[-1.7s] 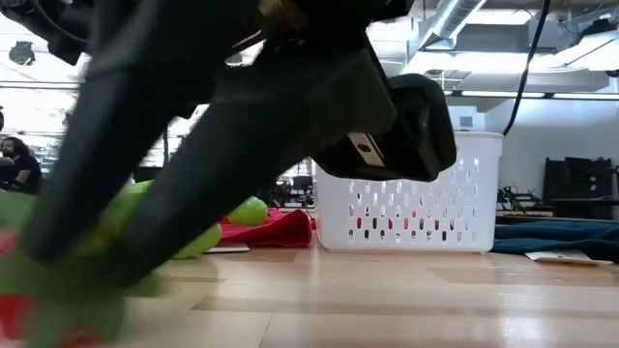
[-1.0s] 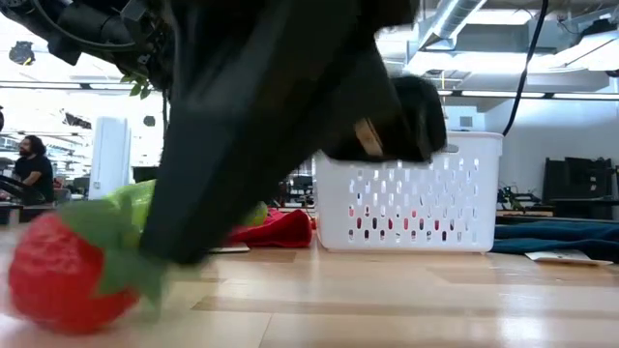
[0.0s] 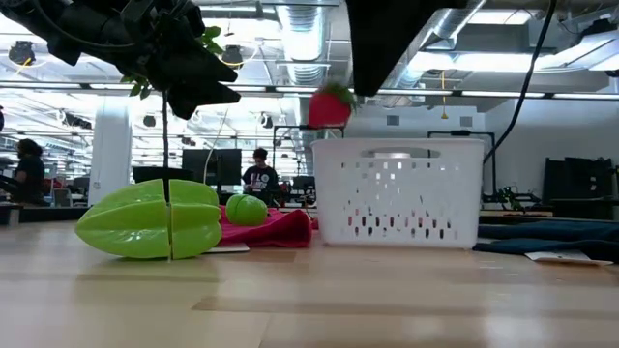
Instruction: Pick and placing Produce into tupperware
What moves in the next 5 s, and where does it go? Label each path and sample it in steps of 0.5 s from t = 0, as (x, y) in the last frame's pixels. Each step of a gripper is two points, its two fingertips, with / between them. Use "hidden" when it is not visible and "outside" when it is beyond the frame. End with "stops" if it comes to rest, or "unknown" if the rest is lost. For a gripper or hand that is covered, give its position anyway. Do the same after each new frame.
red toy strawberry: (331, 106) (323, 116) (316, 125) hidden hidden hidden hidden (386, 36) (381, 102) hidden hidden
robot's left gripper: (240, 97)/(236, 78) (240, 97)/(236, 78) (240, 98)/(236, 80) (238, 100)/(235, 82) (240, 98)/(236, 80) (237, 101)/(233, 83) (235, 105)/(230, 88) (236, 107)/(233, 91) (234, 111)/(231, 96) (235, 98)/(227, 80) (223, 77)/(207, 49)
robot's right gripper: (366, 96)/(366, 96) (352, 90)/(352, 90) (342, 115)/(342, 115) outside outside outside outside (404, 66)/(404, 67) (401, 110)/(403, 115) outside/(395, 27) outside/(447, 23)

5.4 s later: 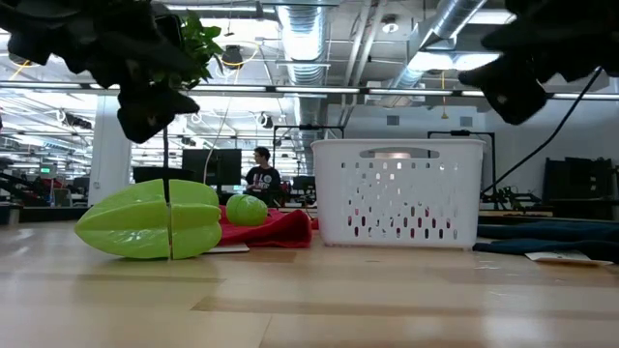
white plastic basket: (398, 192) (396, 191) (408, 176) (413, 169) (413, 169) (413, 168) stops
red toy cherry with stem: hidden hidden (446, 227) (450, 230) (456, 234) (460, 237) (460, 237) (460, 237) (460, 237) (460, 237) (472, 238)
robot's left gripper: (198, 105)/(192, 70) (180, 121)/(172, 82) (199, 112)/(186, 62) (196, 125)/(184, 90) (216, 107)/(211, 76) (237, 66)/(238, 31) (260, 103)/(271, 86) (272, 112)/(272, 112) (306, 161)/(306, 161) (331, 176)/(331, 176) (345, 161)/(345, 161)
robot's right gripper: (482, 46)/(459, 79) (493, 121)/(470, 145) (482, 93)/(459, 123) (477, 80)/(464, 111) (465, 117)/(454, 145) (454, 132)/(453, 136) (428, 146)/(428, 146) (435, 151)/(435, 151) (439, 145)/(439, 146) (438, 136)/(438, 136) (426, 124)/(426, 124)

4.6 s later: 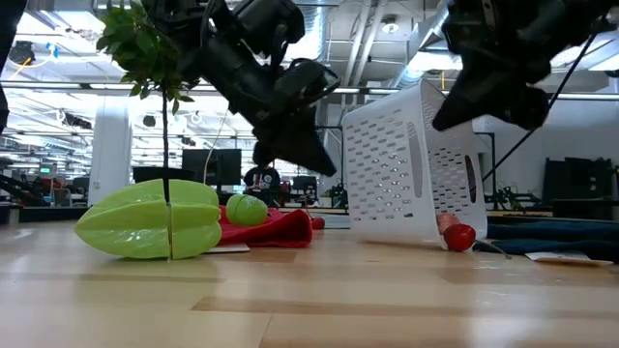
white plastic basket: (413, 168) (407, 167) (402, 169) (402, 185) (401, 194) (399, 191) (400, 189) (407, 188) (408, 187) (404, 187) (400, 187)
red toy cherry with stem: (460, 237) (475, 238) (486, 239) (486, 239) (486, 239) (510, 240) (553, 244) stops
robot's left gripper: (336, 172)/(336, 172) (344, 161)/(344, 161) (349, 202)/(349, 202) (370, 192)/(370, 191) (299, 107)/(299, 107) (242, 35)/(242, 35) (231, 25)/(231, 25) (208, 27)/(208, 27) (200, 20)/(200, 20) (191, 30)/(191, 30) (187, 38)/(187, 38)
robot's right gripper: (436, 128)/(436, 128) (420, 123)/(421, 124) (407, 131)/(407, 131) (389, 108)/(389, 109) (405, 155)/(405, 155) (424, 192)/(424, 192) (374, 159)/(374, 160) (371, 176)/(371, 176) (362, 149)/(362, 149) (365, 165)/(365, 165) (305, 180)/(305, 180)

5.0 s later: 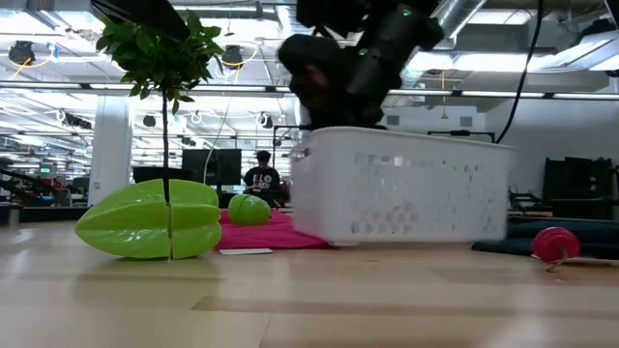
white plastic basket: (400, 187) (388, 189) (383, 190) stops
robot's left gripper: (187, 38)/(187, 38) (176, 38)/(176, 38) (167, 24)/(167, 24) (162, 27)/(162, 27) outside outside (178, 1)/(178, 1) (178, 39)/(178, 39) stops
robot's right gripper: (305, 180)/(305, 180) (308, 185)/(309, 185) (335, 142)/(340, 146) outside outside outside outside/(582, 246) (572, 263)/(533, 243) (560, 271)/(522, 253) (567, 282)/(530, 268) (543, 278)/(542, 277)

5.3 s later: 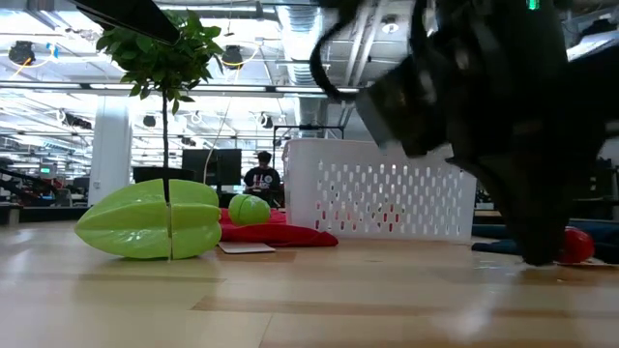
red toy cherry with stem: (572, 246) (451, 149) hidden hidden hidden hidden hidden hidden hidden hidden hidden
robot's left gripper: (176, 39)/(176, 39) (176, 38)/(176, 38) (171, 40)/(171, 40) (167, 27)/(167, 27) outside outside (154, 34)/(152, 31) (168, 96)/(163, 46) (160, 143)/(158, 101) (162, 179)/(169, 152) (152, 190)/(153, 163)
robot's right gripper: (547, 263)/(547, 263) (438, 114)/(438, 114) (350, 125)/(350, 124) (361, 132)/(358, 122) outside outside outside outside/(529, 12) (561, 32)/(539, 54) (599, 14)/(566, 43) (598, 14)/(566, 43)

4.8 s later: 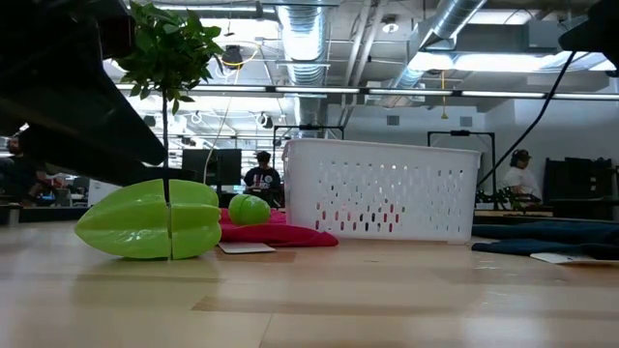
green toy starfruit: (150, 219) (150, 219) (154, 219) (159, 219) (180, 202) (230, 136) (305, 79) (333, 125) (349, 196) (352, 210) (352, 210)
robot's left gripper: (155, 187)/(159, 160) (137, 196)/(123, 162) (153, 248)/(150, 237) (176, 248)/(181, 251) (185, 240)/(190, 242) (259, 161)/(265, 155) (321, 95)/(330, 94) (315, 114)/(329, 118) (307, 78)/(323, 87) outside outside
robot's right gripper: (598, 14)/(566, 43) (597, 14)/(566, 43) (597, 14)/(566, 43) (592, 46)/(564, 69) (592, 59)/(564, 81) (593, 54)/(565, 77) (593, 49)/(565, 73) (594, 49)/(566, 73) (581, 37)/(556, 66) (513, 82)/(504, 101) (492, 32)/(481, 57)

